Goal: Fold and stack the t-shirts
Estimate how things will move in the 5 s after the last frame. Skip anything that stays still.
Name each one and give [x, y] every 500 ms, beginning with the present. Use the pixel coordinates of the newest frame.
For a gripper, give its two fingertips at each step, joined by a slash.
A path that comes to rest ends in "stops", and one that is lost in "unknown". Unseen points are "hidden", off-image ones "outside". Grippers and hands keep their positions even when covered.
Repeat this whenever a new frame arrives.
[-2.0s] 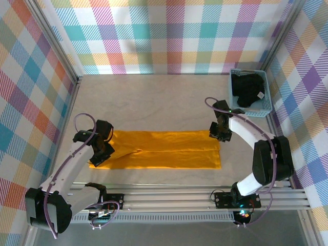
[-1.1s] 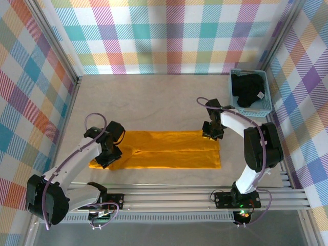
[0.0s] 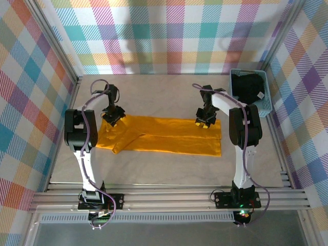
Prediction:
robot's left gripper: [116, 125]/[121, 120] [125, 130]/[131, 126] [132, 131]/[132, 130] [138, 140]/[138, 140] [138, 145]/[143, 140] [106, 135]/[111, 131] [109, 142]/[113, 138] [110, 142]/[114, 139] [117, 160]/[121, 156] [116, 155]/[116, 155] [110, 138]/[110, 138]

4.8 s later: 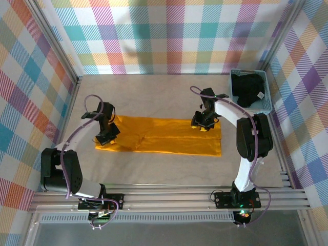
orange t-shirt: [159, 135] [159, 135] [159, 135] [162, 134] [170, 128] [168, 127] [168, 128] [168, 128] [168, 128] [168, 128] [167, 110]
robot's left gripper: [112, 139]/[112, 139] [106, 143]/[110, 141] [108, 139]/[112, 136] [123, 135]/[124, 134] [148, 99]/[150, 97] [158, 90]/[161, 86] [145, 108]/[149, 104] [146, 177]/[153, 174] [149, 177]/[152, 176] [150, 173]/[150, 173] [150, 111]/[150, 111]
robot's right gripper: [194, 127]/[200, 129] [194, 127]/[200, 129] [199, 127]/[205, 128] [206, 132]/[211, 134] [191, 159]/[197, 160] [170, 159]/[177, 163] [192, 153]/[199, 157] [186, 168]/[193, 171] [185, 174]/[189, 176] [184, 173]/[184, 173] [178, 113]/[178, 113]

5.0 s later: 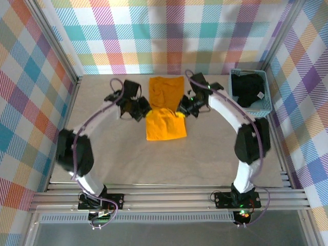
orange t-shirt: [167, 110] [167, 102] [167, 106] [167, 109] [167, 112] [167, 112] [167, 110] [167, 109] [167, 109] [167, 109] [167, 115]
robot's left gripper: [150, 112]/[150, 112] [150, 96]/[151, 96] [148, 128]/[148, 128] [147, 152]/[147, 152] [148, 132]/[148, 132] [152, 117]/[152, 116] [152, 114]/[152, 114] [146, 108]/[152, 103] [143, 143]/[150, 135] [148, 142]/[152, 137] [152, 131]/[152, 131]
robot's right gripper: [178, 114]/[178, 114] [177, 96]/[177, 96] [183, 127]/[183, 127] [185, 150]/[185, 150] [183, 135]/[183, 135] [182, 120]/[182, 120] [180, 116]/[180, 116] [183, 100]/[190, 108] [183, 131]/[190, 139] [183, 136]/[186, 140] [184, 127]/[184, 127]

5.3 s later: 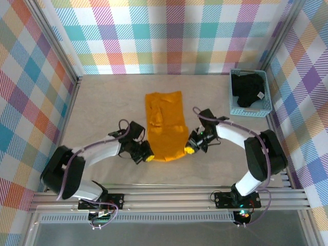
orange t-shirt: [166, 127] [166, 136] [165, 125] [165, 124] [165, 124] [154, 116] [117, 98] [102, 90] stops
robot's left gripper: [153, 157]/[153, 157] [150, 159]/[150, 158] [146, 113]/[146, 113] [146, 110]/[151, 104] [170, 144]/[174, 132] [175, 132]/[175, 132] [123, 108]/[123, 107] [111, 98]/[111, 97] [108, 105]/[111, 100] [93, 107]/[104, 91] [90, 140]/[108, 133]
robot's right gripper: [186, 150]/[186, 150] [187, 151]/[187, 151] [184, 114]/[184, 114] [182, 102]/[187, 108] [191, 120]/[196, 126] [194, 127]/[198, 133] [193, 127]/[198, 133] [192, 123]/[197, 129] [190, 113]/[195, 120] [201, 101]/[213, 112] [220, 133]/[239, 137]

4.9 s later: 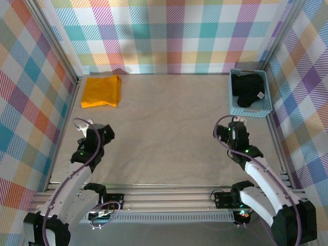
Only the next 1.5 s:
robot's left gripper: [87, 137]/[105, 128] [95, 132]/[113, 127] [100, 124]/[117, 120] [100, 123]/[117, 119]
robot's right gripper: [219, 127]/[238, 132] [221, 124]/[239, 127] [219, 119]/[236, 120] [217, 117]/[234, 118]

